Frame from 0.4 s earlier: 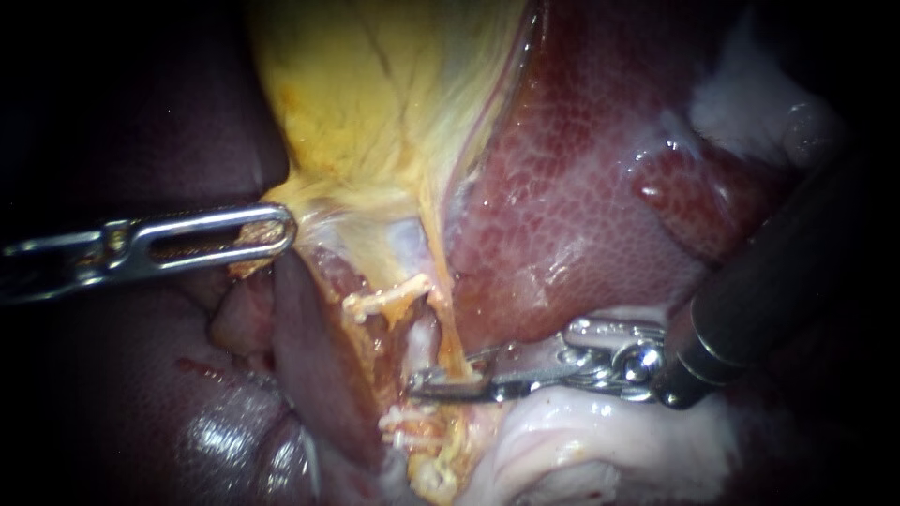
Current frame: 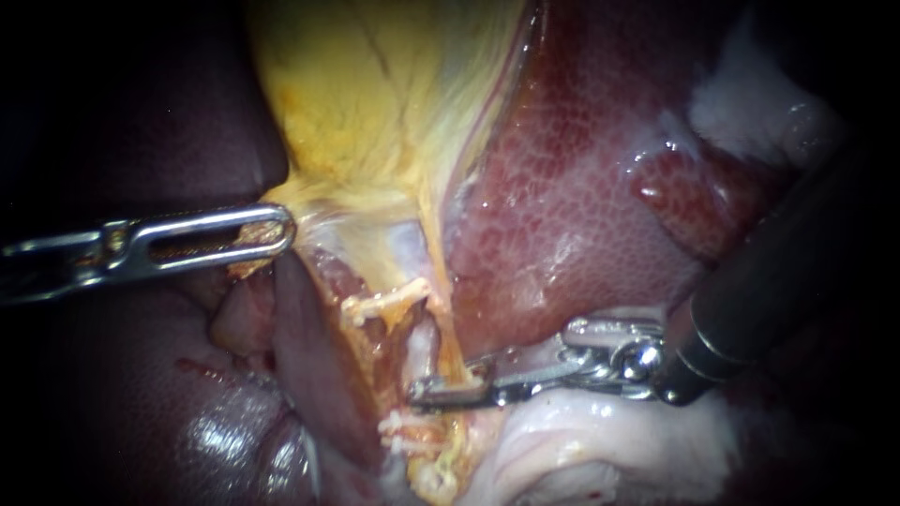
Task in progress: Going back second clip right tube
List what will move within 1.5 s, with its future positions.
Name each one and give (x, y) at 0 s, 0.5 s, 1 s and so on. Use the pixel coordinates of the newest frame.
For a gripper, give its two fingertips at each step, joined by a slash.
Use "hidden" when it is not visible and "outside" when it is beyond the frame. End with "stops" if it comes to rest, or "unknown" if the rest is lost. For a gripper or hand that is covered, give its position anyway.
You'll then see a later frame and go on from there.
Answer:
white surgical clip: (446, 391) (454, 375) (461, 379) (467, 383)
yellow gallbladder: (390, 115) (390, 115) (411, 115) (433, 115)
left gripper: (292, 222)/(290, 233) (292, 222)/(290, 233) (352, 239)/(348, 251) (411, 257)/(406, 269)
right gripper: (412, 385)/(412, 399) (468, 347)/(458, 412) (505, 305)/(501, 379) (541, 263)/(543, 347)

